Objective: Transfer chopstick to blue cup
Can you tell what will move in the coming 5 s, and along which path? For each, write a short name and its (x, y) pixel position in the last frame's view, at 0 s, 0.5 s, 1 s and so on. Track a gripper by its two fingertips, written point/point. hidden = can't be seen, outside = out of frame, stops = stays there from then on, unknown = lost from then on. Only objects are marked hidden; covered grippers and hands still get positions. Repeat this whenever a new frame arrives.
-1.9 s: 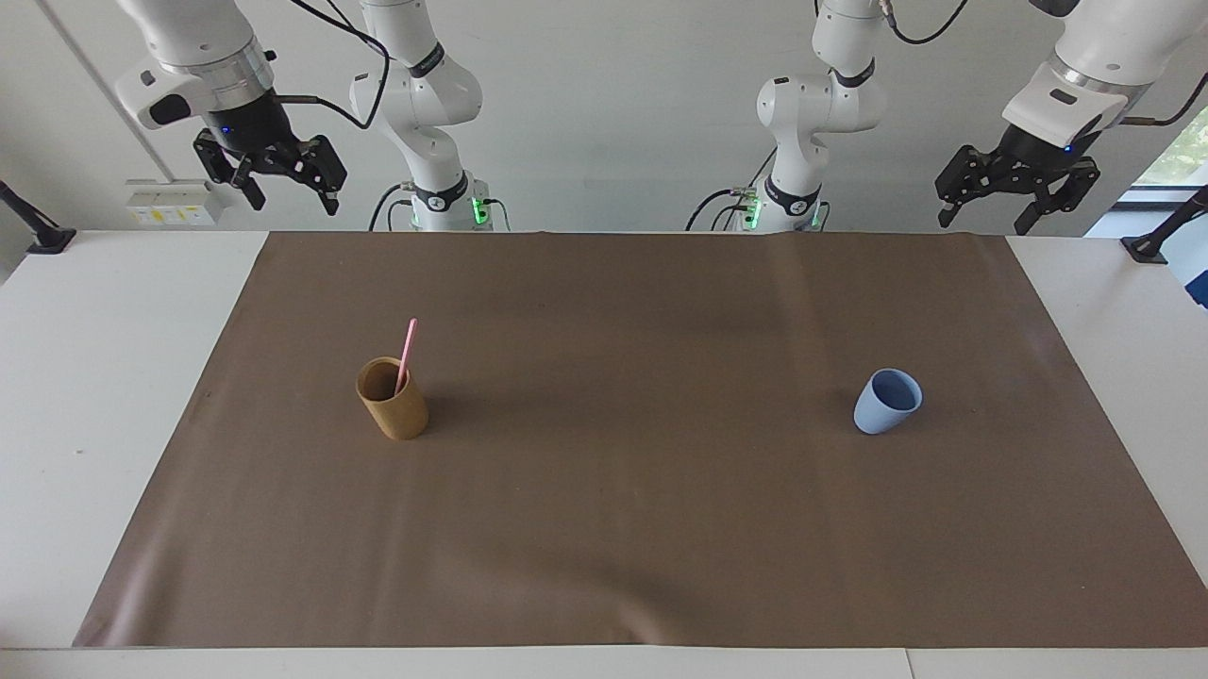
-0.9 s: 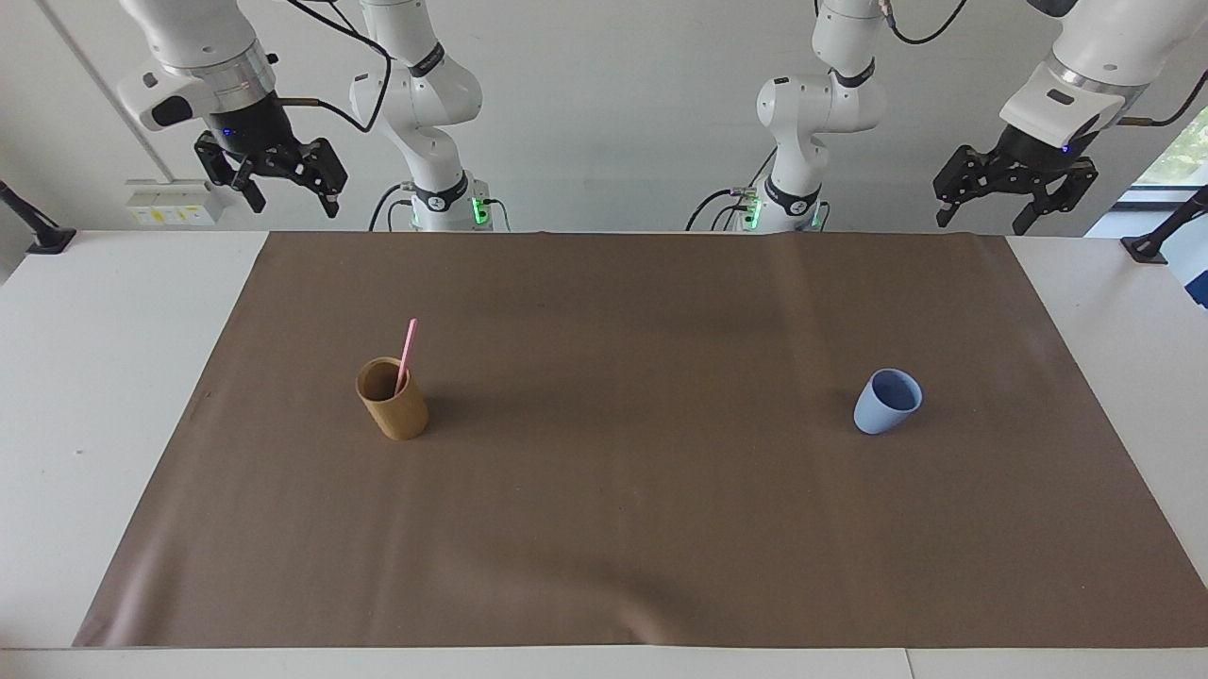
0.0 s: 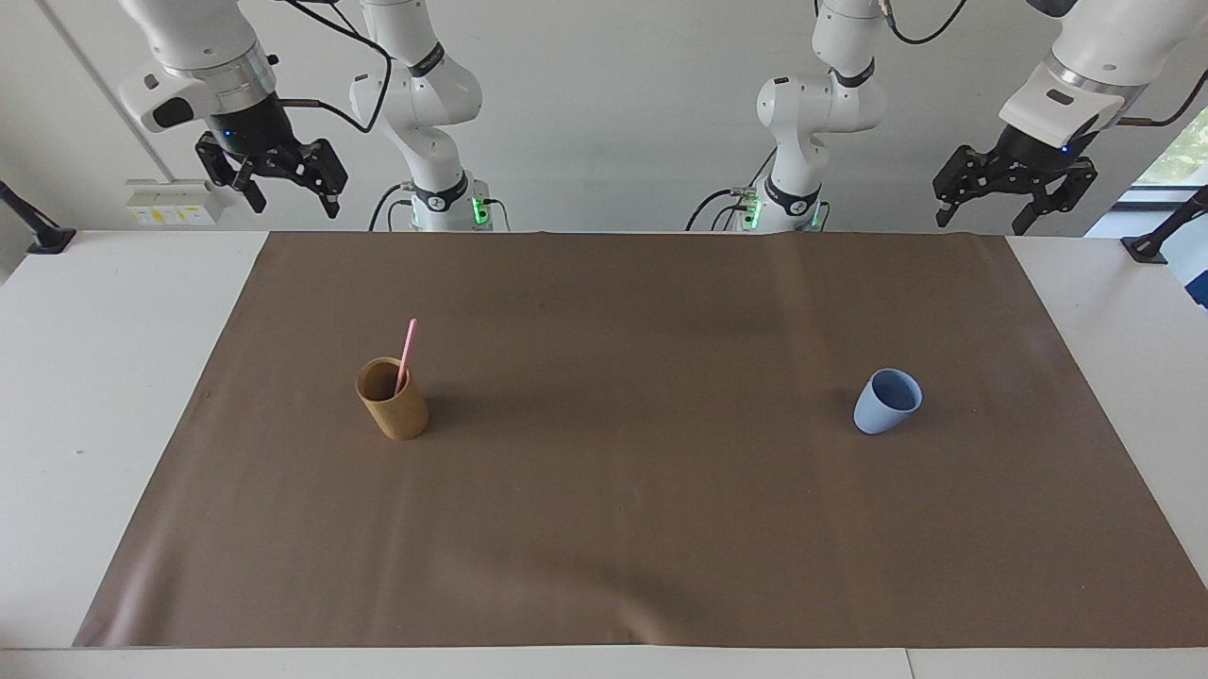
blue cup: (887, 402) (887, 402) (887, 402) (887, 402) (887, 402) (887, 402) (887, 402) (887, 402) (857, 391) (766, 371) (698, 353)
brown wooden cup: (393, 398) (393, 398) (393, 398) (393, 398) (393, 398) (393, 398) (393, 398) (393, 398) (400, 405) (414, 421) (410, 423)
robot's left gripper: (949, 217)/(1022, 223) (949, 217)/(1022, 223) (950, 221)/(1023, 227) (928, 290)/(996, 296) (920, 343)/(982, 347) (912, 388)/(971, 391) (908, 399)/(952, 400) (915, 401)/(919, 401) (913, 383)/(916, 384) (776, 368)/(779, 368) (686, 342)/(689, 342)
robot's right gripper: (263, 206)/(331, 211) (269, 213)/(335, 217) (311, 268)/(368, 273) (350, 320)/(397, 331) (371, 326)/(407, 344) (381, 328)/(409, 348) (390, 335)/(412, 355) (400, 339)/(417, 355) (412, 346)/(415, 349) stops

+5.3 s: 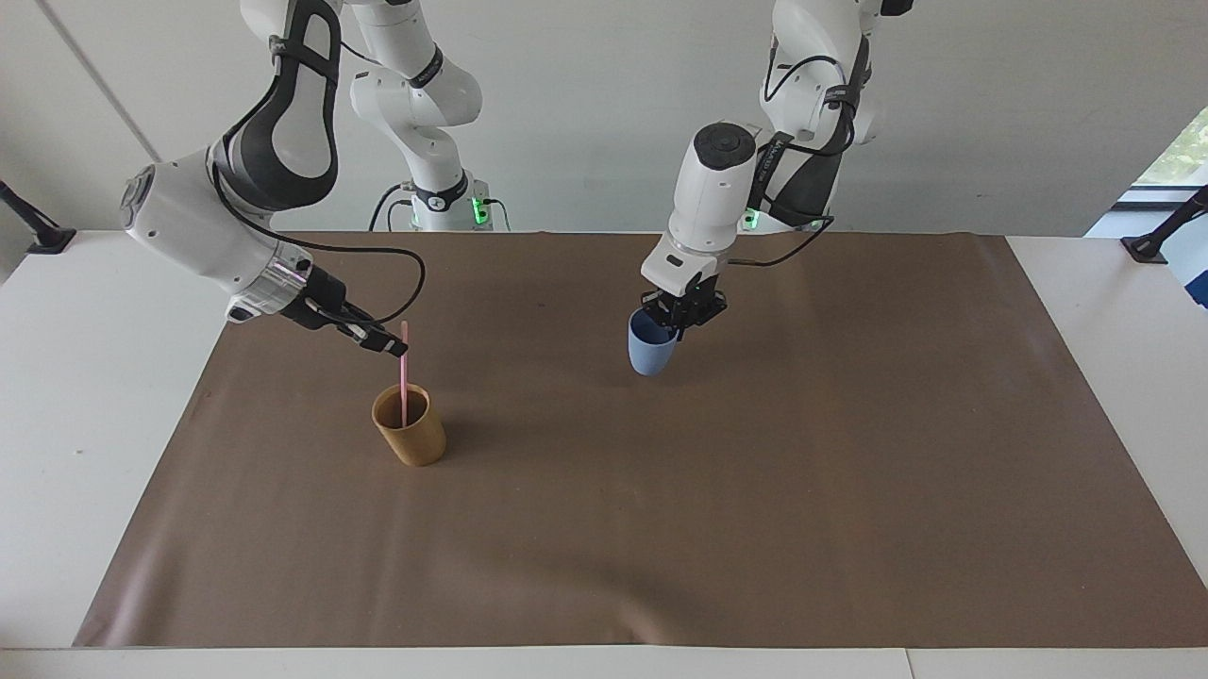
pink chopstick: (404, 385) (401, 336) (414, 269) (426, 268) (473, 272) (559, 278) (602, 291) (606, 305) (608, 317) stops
blue cup: (653, 341) (609, 349) stops
robot's left gripper: (654, 337)/(657, 337) (629, 346)/(632, 346) (624, 351)/(626, 351) (609, 352)/(641, 351) (653, 319)/(709, 317) (757, 292)/(820, 294) (898, 242)/(968, 246) (953, 221)/(1024, 222) (952, 215)/(1023, 218) (941, 208)/(1011, 211) (943, 206)/(1014, 212)
robot's right gripper: (398, 347)/(400, 349) (390, 292)/(392, 294) (397, 216)/(398, 218) (410, 218)/(412, 220) (463, 222)/(465, 224) (555, 233)/(558, 235) (600, 245)/(603, 248) (603, 261)/(605, 264) (606, 273)/(615, 284) (538, 273)/(574, 296) (420, 280)/(478, 289)

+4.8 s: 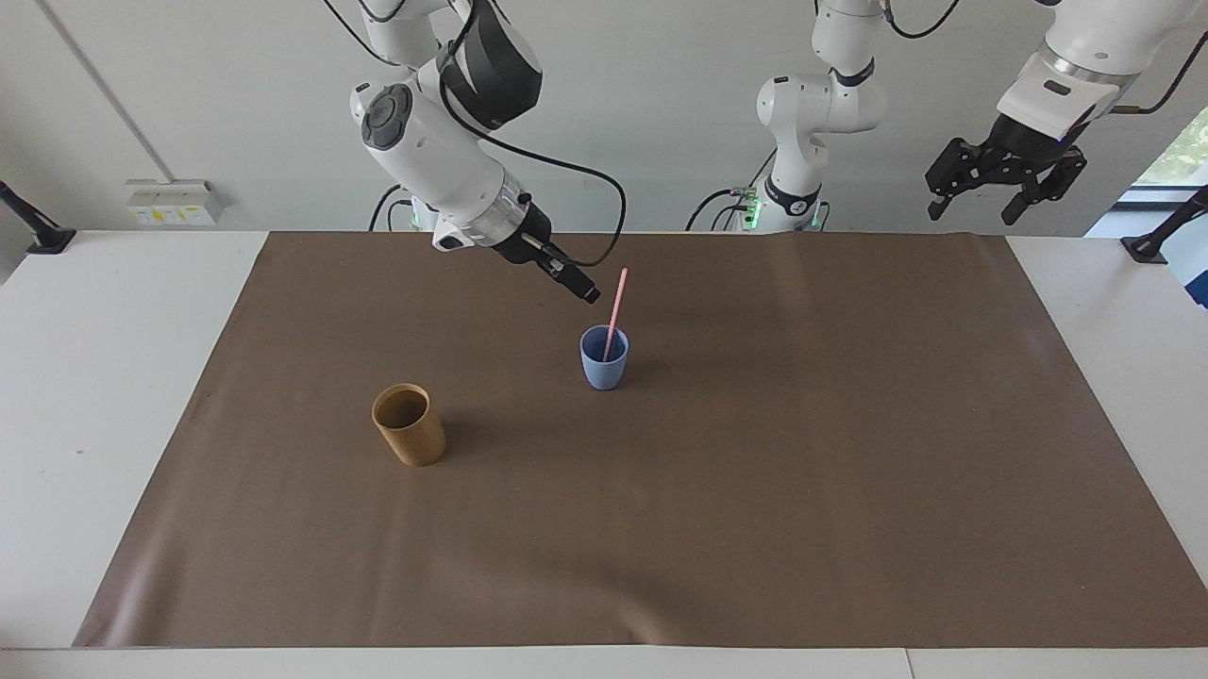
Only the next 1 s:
robot's right gripper: (479, 279)/(524, 295) (372, 264)/(435, 268) (292, 234)/(354, 238)

